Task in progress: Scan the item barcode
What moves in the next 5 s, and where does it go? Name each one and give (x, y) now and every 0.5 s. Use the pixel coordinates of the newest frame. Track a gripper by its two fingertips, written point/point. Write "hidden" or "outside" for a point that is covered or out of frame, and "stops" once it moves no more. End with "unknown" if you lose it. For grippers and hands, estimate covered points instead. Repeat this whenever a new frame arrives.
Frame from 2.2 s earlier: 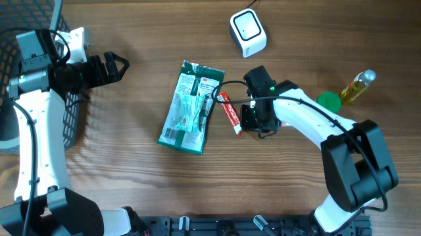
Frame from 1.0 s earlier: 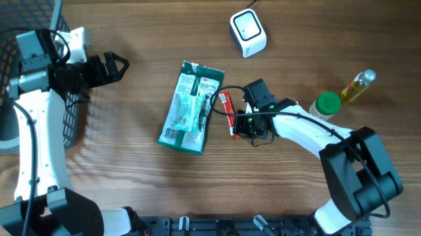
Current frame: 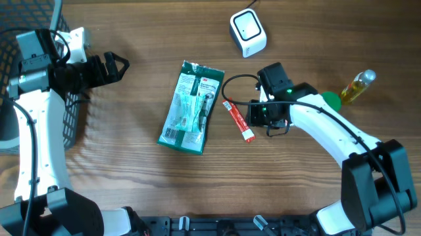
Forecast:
red stick packet: (239, 120) (239, 120) (239, 120) (240, 121) (241, 122) (241, 122) (241, 122) (241, 122) (242, 121) (242, 115) (232, 87)
robot's right gripper: (246, 120)/(259, 122) (241, 125)/(252, 125) (243, 133)/(254, 132) (244, 134)/(255, 133) (249, 139)/(259, 138) (246, 133)/(261, 131) (248, 135)/(257, 133) (248, 130)/(260, 128) (250, 135)/(261, 134) (253, 132)/(254, 132) (243, 115)/(244, 115)

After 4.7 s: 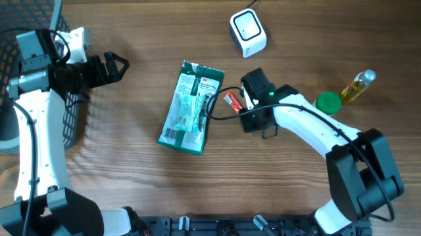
red stick packet: (241, 112) (226, 71) (242, 10) (256, 17) (262, 23) (254, 28) (252, 37) (252, 28) (276, 89) (285, 108) (291, 113)
robot's right gripper: (249, 123)/(250, 123) (239, 82)/(240, 82) (265, 21)/(266, 20) (276, 30)/(276, 29) (269, 32)/(270, 32) (270, 39)/(270, 38) (266, 52)/(266, 51) (269, 37)/(269, 36) (284, 107)/(285, 106) (288, 118)/(289, 118) (289, 122)/(304, 121)

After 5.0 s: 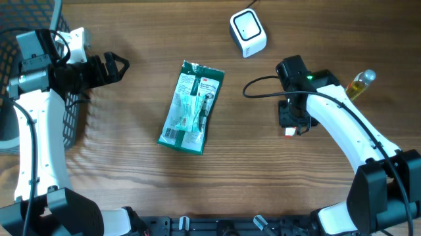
small light teal packet: (189, 113) (189, 113) (189, 113) (189, 113) (189, 113) (187, 113) (186, 113) (186, 113) (186, 112) (185, 114) (182, 120)
robot's right gripper: (289, 122)/(304, 121) (238, 112)/(252, 113) (194, 147)/(205, 144) (170, 111)/(186, 107) (177, 126)/(181, 125) (176, 103)/(181, 102) (193, 118)/(195, 118) (187, 104)/(189, 103) (184, 105)/(190, 103) (190, 90)/(204, 87) (189, 107)/(204, 104)

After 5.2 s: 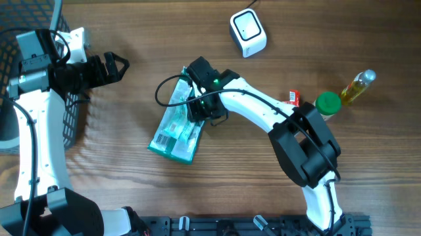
small light teal packet: (181, 122) (179, 125) (180, 125) (180, 125) (181, 122) (189, 107) (195, 118) (204, 90) (217, 36) hidden hidden
robot's right gripper: (188, 120)/(200, 118) (187, 123)/(201, 120) (186, 113)/(198, 107) (188, 115)/(192, 112) (189, 119)/(196, 116) (203, 98)/(203, 98) (207, 109)/(207, 108) (207, 110)/(208, 110) (233, 25)/(234, 24) outside (256, 14)/(257, 13)

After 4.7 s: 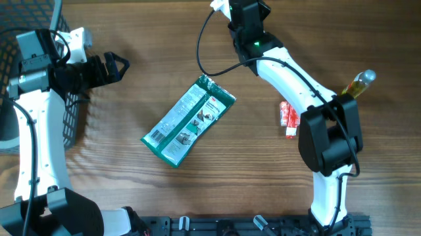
small light teal packet: hidden hidden hidden (250, 70) (257, 106) (262, 136) (268, 138) (272, 141) stops
robot's right gripper: (251, 2)/(251, 1) (252, 27)/(253, 27) (243, 38)/(244, 37) (259, 81)/(260, 81) (261, 126)/(266, 123) (239, 115)/(244, 114) (251, 129)/(260, 129) (246, 136)/(257, 136) (257, 148)/(266, 148) (239, 136)/(244, 136) (254, 149)/(261, 149)

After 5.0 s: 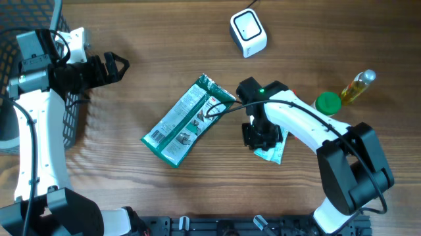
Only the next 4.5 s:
small light teal packet: (273, 142) (280, 142) (288, 142) (292, 142) stops
large green 3M package: (189, 121) (189, 121) (189, 121) (189, 121) (189, 121) (189, 121) (190, 120) (193, 119) (220, 114) (237, 111)
robot's right gripper: (254, 149)/(261, 149) (236, 144)/(240, 144) (264, 151)/(268, 150) (253, 139)/(260, 139) (205, 107)/(221, 108) (174, 128)/(175, 128) (151, 161)/(160, 159) (160, 163)/(160, 163) (204, 151)/(204, 151) (213, 105)/(226, 106)

